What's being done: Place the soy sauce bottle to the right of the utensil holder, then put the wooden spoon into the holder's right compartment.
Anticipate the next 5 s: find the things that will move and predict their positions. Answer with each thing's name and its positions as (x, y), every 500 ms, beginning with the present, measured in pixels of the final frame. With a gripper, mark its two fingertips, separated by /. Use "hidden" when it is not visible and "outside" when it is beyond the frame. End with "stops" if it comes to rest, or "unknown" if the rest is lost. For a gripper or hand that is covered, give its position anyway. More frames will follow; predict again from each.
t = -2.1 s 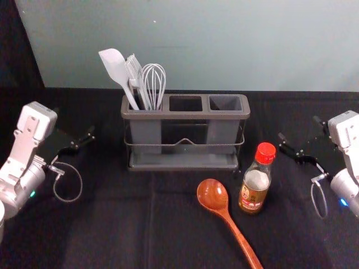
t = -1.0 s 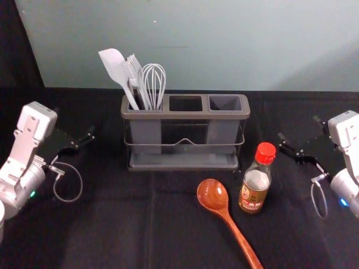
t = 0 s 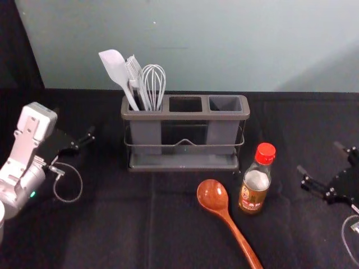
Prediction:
soy sauce bottle with red cap: (257, 179) (257, 179) (257, 179) (257, 179) (262, 176) (278, 164) (274, 151) (270, 137) (265, 126) (260, 126) (258, 128)
robot's right gripper: (299, 170)/(334, 147) (282, 176)/(313, 149) (254, 166)/(283, 141) (243, 157)/(268, 137) (250, 150)/(262, 140) (275, 132)/(287, 123) (278, 109)/(289, 101) (265, 102)/(275, 95) (258, 98)/(268, 91) (252, 97)/(262, 91) (250, 99)/(261, 92)

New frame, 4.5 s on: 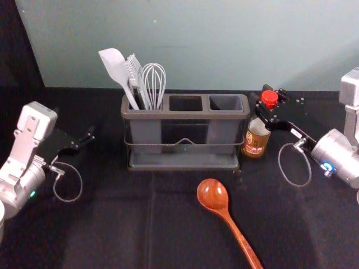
robot's right gripper: (252, 97)/(262, 91) (250, 99)/(261, 92) (257, 93)/(283, 77) (269, 101)/(302, 78) (262, 126)/(293, 98) (232, 166)/(259, 136) (228, 170)/(255, 140) (227, 171)/(254, 142) (216, 200)/(240, 177) (210, 215)/(235, 193) (200, 210)/(228, 190)

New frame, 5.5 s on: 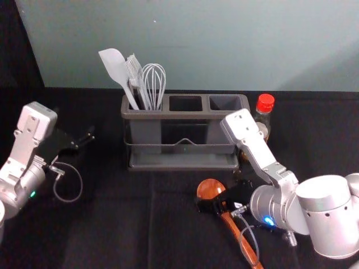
wooden spoon: (227, 219) (227, 219) (227, 219) (227, 219) (227, 219) (226, 218) (227, 214) (232, 203) (242, 193) (247, 189) (259, 145)
robot's right gripper: (198, 203)/(228, 185) (199, 199)/(228, 182) (195, 200)/(224, 183) (194, 201)/(223, 184) (194, 204)/(223, 186) (195, 202)/(219, 187) (195, 196)/(221, 179) (197, 182)/(223, 162) (214, 169)/(242, 148) (213, 169)/(241, 148) (229, 120)/(265, 97)

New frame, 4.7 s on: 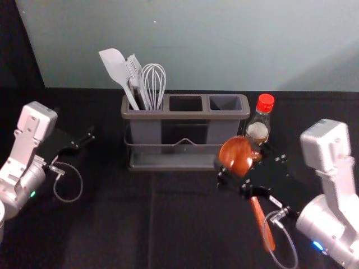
wooden spoon: (247, 187) (267, 118) (259, 91) (252, 64) (244, 41) (236, 33) (232, 35) (230, 45) (228, 64) (226, 84) (223, 92)
robot's right gripper: (216, 165)/(245, 144) (240, 93)/(281, 69) (249, 50)/(290, 30) (241, 23)/(276, 1) (226, 13)/outside (218, 6)/outside (215, 8)/outside (215, 16)/(247, 2) (212, 37)/(243, 23) (208, 59)/(239, 46) (208, 65)/(243, 50)

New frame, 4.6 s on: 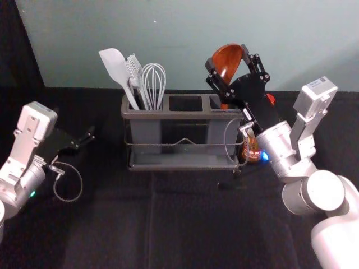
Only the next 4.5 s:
wooden spoon: (225, 87) (222, 93) (218, 98) (216, 101) stops
robot's right gripper: (208, 63)/(238, 50) (208, 61)/(245, 46) (214, 35)/(253, 18) (217, 40)/(260, 18) (214, 83)/(260, 54) (225, 124)/(270, 93) (300, 128)/(349, 110) (315, 126)/outside (294, 127)/(332, 117) (280, 115)/(315, 104)

